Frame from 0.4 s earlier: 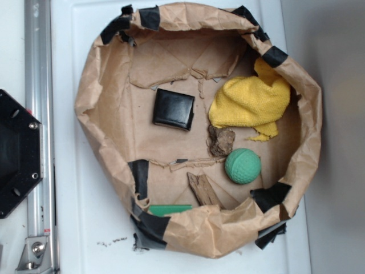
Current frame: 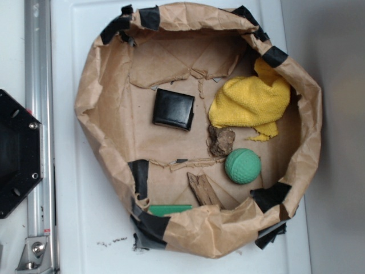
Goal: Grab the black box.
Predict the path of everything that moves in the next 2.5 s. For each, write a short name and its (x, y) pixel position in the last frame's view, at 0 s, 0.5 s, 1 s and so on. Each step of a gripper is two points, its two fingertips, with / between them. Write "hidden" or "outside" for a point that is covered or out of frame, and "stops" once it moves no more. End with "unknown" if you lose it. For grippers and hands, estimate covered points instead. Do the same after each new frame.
black robot gripper: outside outside (147, 84)/(203, 92) (148, 91)/(202, 99) (149, 102)/(200, 111) (149, 111)/(198, 120)

